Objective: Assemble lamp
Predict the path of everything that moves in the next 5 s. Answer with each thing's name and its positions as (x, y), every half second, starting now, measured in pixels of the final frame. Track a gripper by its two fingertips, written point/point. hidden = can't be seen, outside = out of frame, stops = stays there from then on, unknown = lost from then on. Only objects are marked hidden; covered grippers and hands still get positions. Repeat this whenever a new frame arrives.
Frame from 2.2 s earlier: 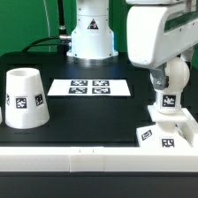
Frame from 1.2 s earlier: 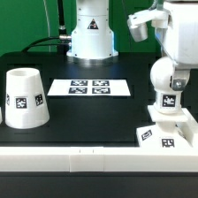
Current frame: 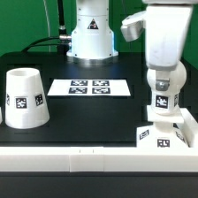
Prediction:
white lamp bulb: (166, 84) (167, 85) (168, 85) (170, 86) (170, 86) (171, 87) stops
white lamp base: (163, 132) (163, 132) (164, 132) (166, 133) stops
gripper: (165, 87)/(164, 76) (157, 87)/(173, 76) (152, 85)/(181, 78) (152, 83)/(189, 81) (153, 81)/(190, 83) (159, 79)/(191, 85) (159, 79)/(193, 86) (154, 78)/(196, 82) (151, 82)/(196, 79) (157, 86)/(193, 77) (161, 88)/(184, 76)

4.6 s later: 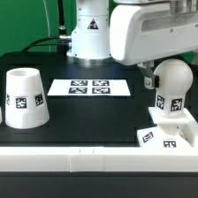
gripper: (157, 86)/(191, 76) (163, 89)/(183, 76) (174, 91)/(174, 77) (182, 93)/(168, 79) (178, 93)/(165, 82) (174, 93)/(167, 82) (162, 93)/(174, 82) (157, 91)/(182, 83) (153, 89)/(186, 84) (151, 88)/(189, 86) (152, 88)/(190, 89)

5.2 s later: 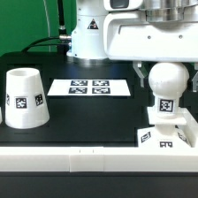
white lamp base: (165, 134) (160, 132) stops
gripper: (152, 87)/(189, 90) (155, 85)/(187, 91) (154, 80)/(194, 87) (145, 67)/(189, 67) (146, 68)/(190, 69) (110, 68)/(150, 66) (77, 65)/(117, 63) (68, 65)/(107, 62) (18, 57)/(57, 53) (19, 62)/(57, 58) (25, 79)/(61, 76)

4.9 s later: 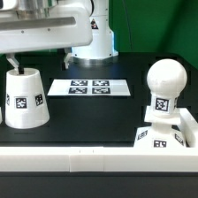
white conical lampshade: (26, 99) (26, 99) (27, 97) (40, 85) (67, 54) (82, 34) (104, 37) (136, 46) (169, 55) (164, 69) (162, 84)
gripper: (23, 74)/(60, 71) (28, 83)/(57, 80) (39, 82)/(46, 81) (52, 72)/(54, 71) (88, 29)/(91, 29) (102, 6)/(106, 5) (128, 1)/outside outside (191, 33)/(194, 32) (186, 51)/(189, 51) (182, 55)/(185, 54)

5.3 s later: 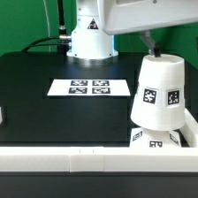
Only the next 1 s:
gripper: (166, 54)/(192, 51) (156, 25)/outside (155, 27)/outside

